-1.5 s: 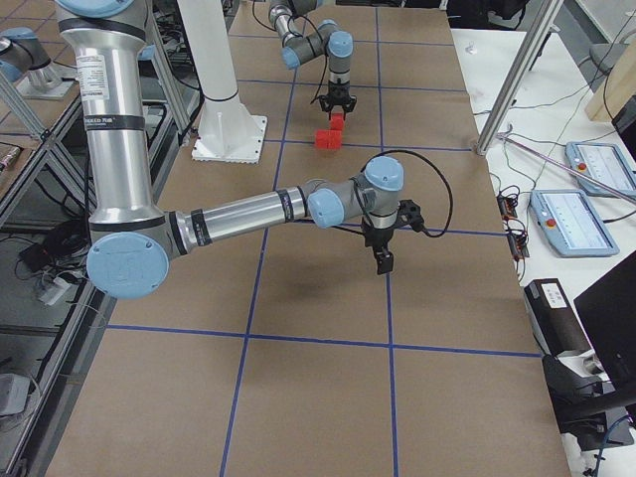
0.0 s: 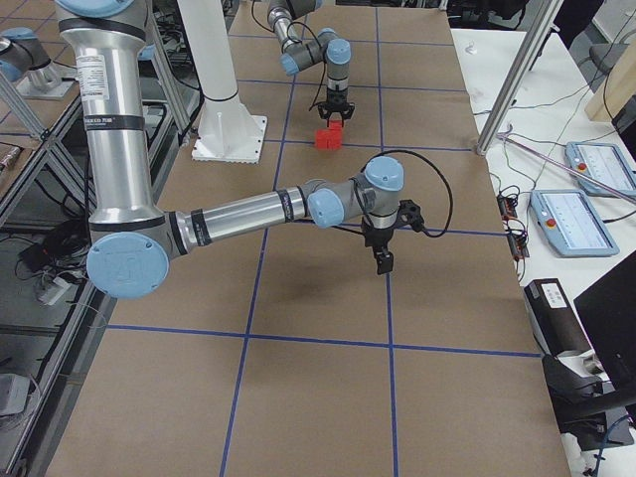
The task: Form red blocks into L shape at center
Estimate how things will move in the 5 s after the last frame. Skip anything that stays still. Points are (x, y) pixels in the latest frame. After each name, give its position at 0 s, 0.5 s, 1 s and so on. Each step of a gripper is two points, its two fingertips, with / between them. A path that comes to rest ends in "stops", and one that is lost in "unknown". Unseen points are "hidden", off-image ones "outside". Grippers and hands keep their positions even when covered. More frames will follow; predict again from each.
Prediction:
robot's left gripper: (342, 132)/(330, 132) (341, 132)/(329, 132) (341, 132)/(329, 132) (341, 132)/(329, 132) (341, 132)/(329, 132) (341, 133)/(328, 132) (341, 133)/(328, 132) (341, 132)/(329, 132) (342, 132)/(328, 132) (347, 133)/(326, 132) (356, 122)/(335, 123)

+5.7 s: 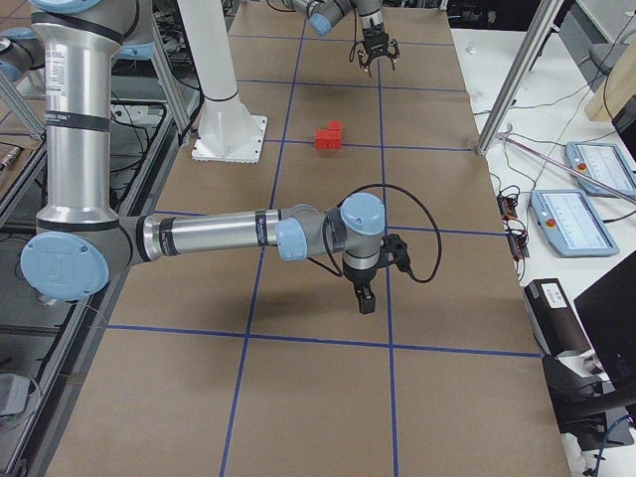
robot's left gripper: (392, 77)/(371, 83) (415, 45)/(395, 58) (425, 27)/(407, 43) (425, 14)/(408, 30) (408, 10)/(397, 24) (381, 4)/(378, 15) (360, 9)/(359, 16) outside/(352, 2) stops
robot's right gripper: (353, 278)/(364, 309) (347, 288)/(357, 319) (347, 288)/(357, 319) (348, 289)/(358, 320) (347, 291)/(356, 323) (345, 294)/(354, 325) stops

